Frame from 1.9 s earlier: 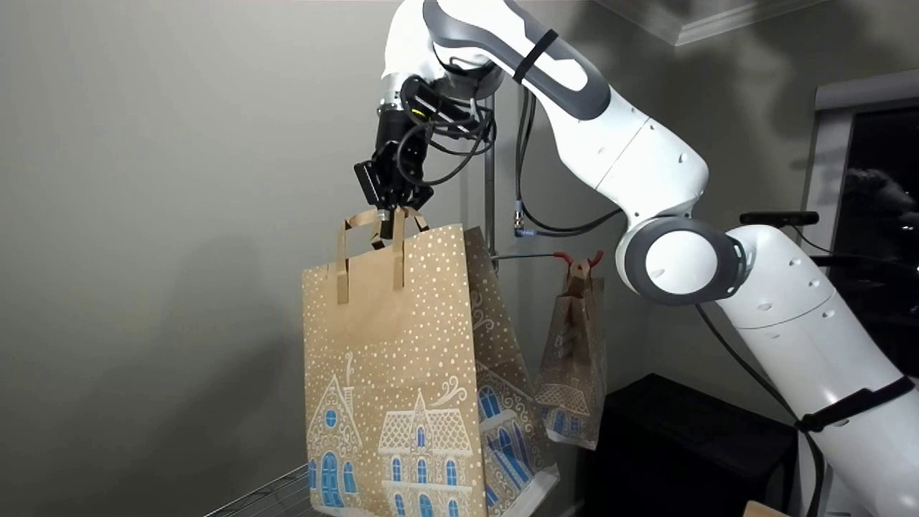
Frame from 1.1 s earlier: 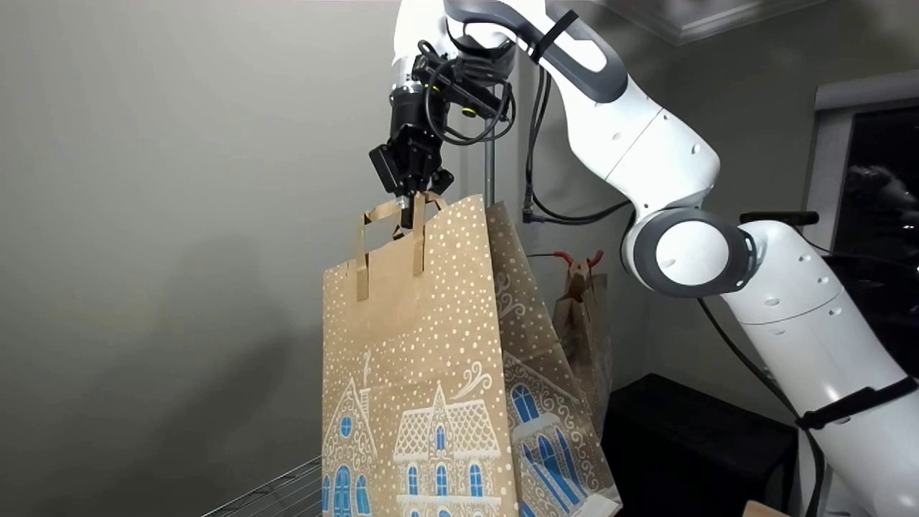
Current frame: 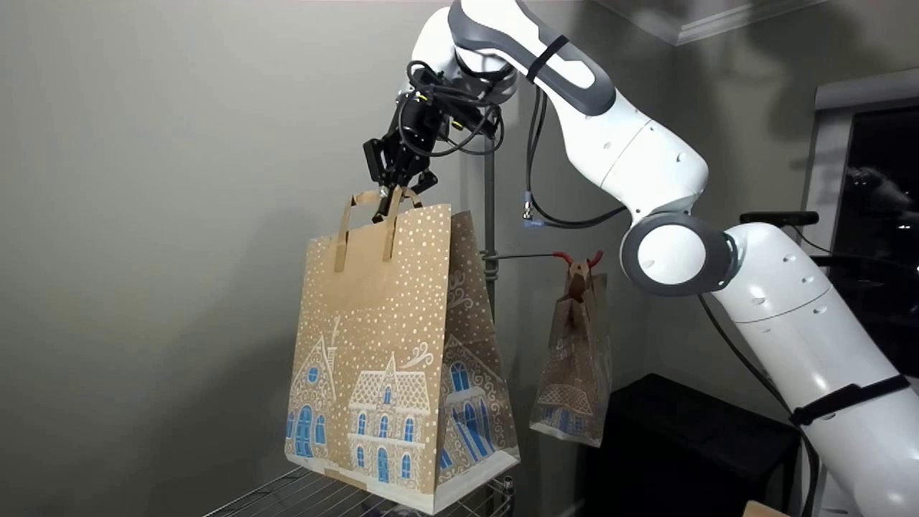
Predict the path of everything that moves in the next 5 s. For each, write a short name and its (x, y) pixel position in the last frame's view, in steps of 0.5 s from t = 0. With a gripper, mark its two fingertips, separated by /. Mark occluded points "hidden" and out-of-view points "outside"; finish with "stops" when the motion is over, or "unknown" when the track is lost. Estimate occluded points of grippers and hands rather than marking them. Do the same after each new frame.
brown paper bag with house print: (399, 356) (454, 357) (489, 367) (556, 381) (563, 392) (566, 401) (554, 396) (527, 383) (524, 365) (536, 352) (537, 351)
gripper: (385, 215)/(384, 214) (407, 219)/(406, 218) (429, 227)/(428, 227) (476, 244)/(475, 244) (513, 248)/(512, 248) (525, 244)/(524, 245) (524, 244)/(523, 244) (501, 252)/(500, 253) (503, 240)/(502, 240) (502, 225)/(502, 225) (501, 224)/(500, 224)

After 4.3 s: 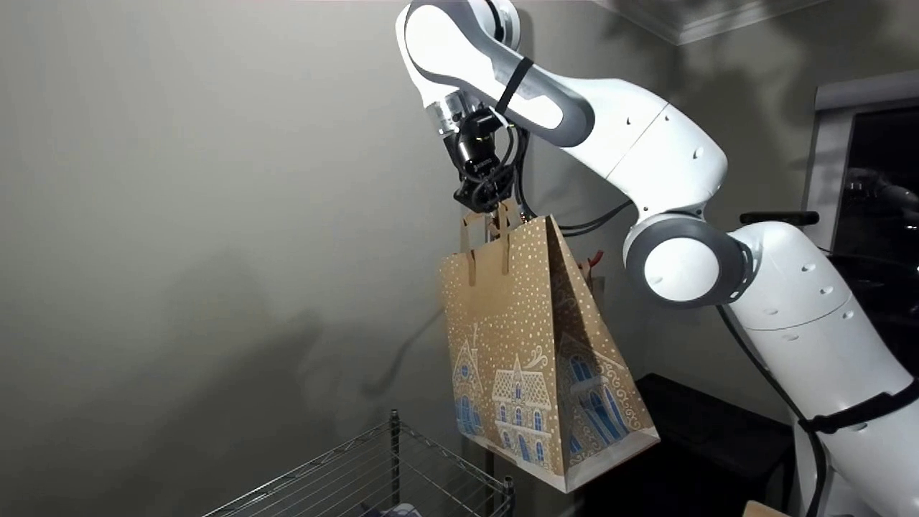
brown paper bag with house print: (536, 352) (537, 351) (533, 349) (527, 344) (518, 344) (502, 353) (503, 355) (497, 340) (497, 340) (502, 346) (490, 361)
gripper: (504, 227)/(504, 228) (501, 222)/(501, 222) (488, 236)/(488, 236) (489, 244)/(489, 244) (482, 245)/(482, 246) (470, 262)/(469, 262) (475, 268)/(475, 268) (473, 250)/(473, 251) (475, 253)/(474, 253) (485, 259)/(484, 259) (487, 260)/(482, 263)

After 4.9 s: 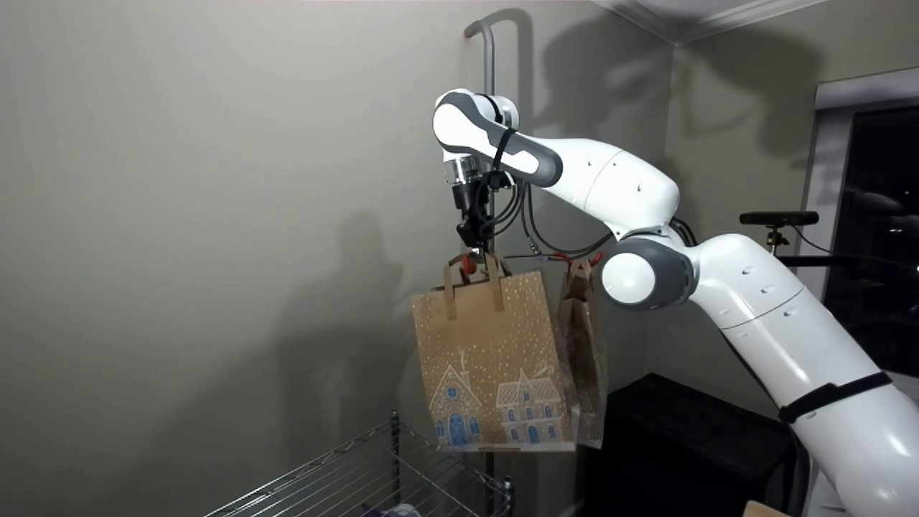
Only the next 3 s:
brown paper bag with house print: (491, 360) (480, 367) (472, 372) (468, 370) stops
gripper: (486, 261)/(483, 263) (499, 254)/(486, 261) (507, 229)/(487, 237) (476, 241)/(451, 255) stops

